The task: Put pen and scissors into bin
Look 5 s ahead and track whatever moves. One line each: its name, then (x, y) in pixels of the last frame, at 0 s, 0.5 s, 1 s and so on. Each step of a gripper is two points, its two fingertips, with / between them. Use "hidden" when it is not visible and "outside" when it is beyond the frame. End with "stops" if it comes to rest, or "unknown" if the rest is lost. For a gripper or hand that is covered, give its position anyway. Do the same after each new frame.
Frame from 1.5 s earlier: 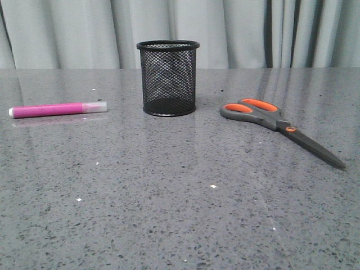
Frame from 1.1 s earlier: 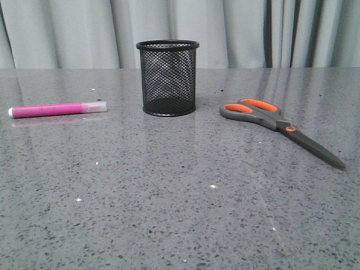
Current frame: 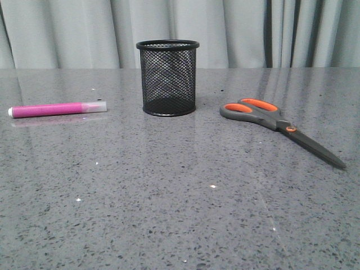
pink pen: (57, 110) (57, 110) (57, 110) (57, 110) (57, 110) (57, 110) (57, 110) (57, 110) (57, 110) (70, 86) (98, 65)
left gripper: outside outside outside outside outside (43, 80)/(47, 69) (15, 93)/(26, 78) (30, 110)/(40, 96) (49, 117)/(56, 106) (70, 91)/(73, 84) (101, 66)/(102, 61)

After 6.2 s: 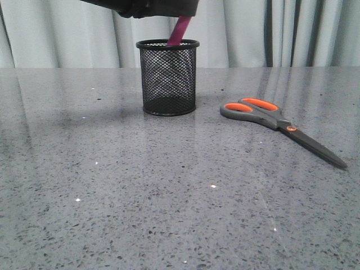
pink pen: (186, 15) (180, 32) (174, 50) (168, 68) stops
grey and orange scissors: (277, 125) (277, 125) (277, 125) (277, 125) (277, 125) (277, 125) (277, 125) (277, 125) (276, 125) (263, 122) (314, 43)
right gripper: outside outside outside outside outside outside (260, 105)/(303, 98) (252, 124)/(291, 115) (247, 128)/(278, 119) (252, 127)/(269, 121) (301, 45)/(318, 43)

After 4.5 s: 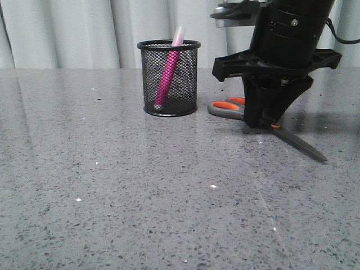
grey and orange scissors: (263, 122) (314, 43) (256, 27) (198, 11) (162, 15) (159, 38) (158, 46) (157, 49) stops
right gripper: (252, 127)/(269, 121) (301, 45)/(318, 43) outside outside outside (152, 26)/(158, 22) (150, 27)/(160, 22) outside outside outside outside

